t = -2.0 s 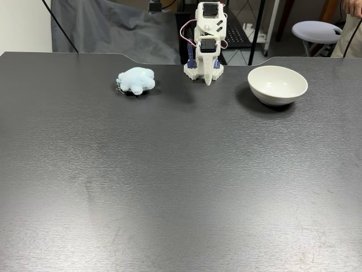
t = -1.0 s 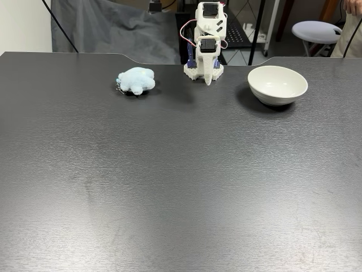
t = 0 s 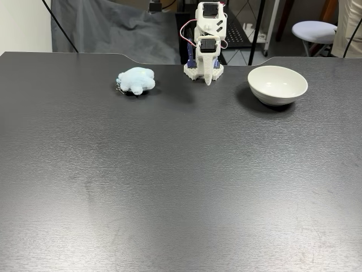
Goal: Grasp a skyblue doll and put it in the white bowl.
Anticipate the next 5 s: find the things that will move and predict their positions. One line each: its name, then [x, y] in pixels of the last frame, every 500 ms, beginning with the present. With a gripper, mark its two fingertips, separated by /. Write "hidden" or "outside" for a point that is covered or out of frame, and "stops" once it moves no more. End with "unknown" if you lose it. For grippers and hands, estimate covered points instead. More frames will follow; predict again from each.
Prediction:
gripper: [208, 86]/[208, 86] [208, 86]/[208, 86] [210, 95]/[210, 95] [224, 42]/[225, 42] [150, 25]/[150, 25] [139, 39]/[138, 39] [144, 52]/[144, 52] [133, 50]/[133, 50] [132, 51]/[136, 59] [141, 60]/[149, 69] [141, 59]/[154, 72]

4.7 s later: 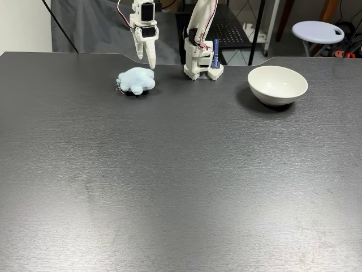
sky-blue plush doll: [136, 80] [136, 80] [136, 80] [137, 80] [136, 79] hidden hidden hidden hidden [205, 1] [277, 5]
gripper: [141, 59]/[152, 70] [140, 63]/[151, 76] [129, 72]/[137, 86] [135, 80]/[143, 94] [136, 81]/[142, 91] [128, 77]/[129, 83] [101, 54]/[91, 53] [127, 4]/outside outside [235, 0]/outside outside

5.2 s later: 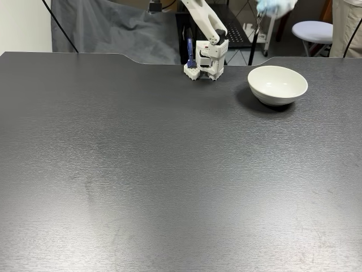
sky-blue plush doll: [277, 5] [281, 43] [284, 60] [288, 60] [293, 66] [281, 83] stops
gripper: [276, 14]/[289, 6] [276, 51]/[289, 49] [280, 69]/[293, 67] [284, 69]/[297, 67] [284, 67]/[318, 61] [283, 68]/[318, 62] [237, 72]/[251, 65] [206, 36]/[205, 10] [215, 13]/outside [213, 45]/[213, 43] [209, 83]/[209, 83]

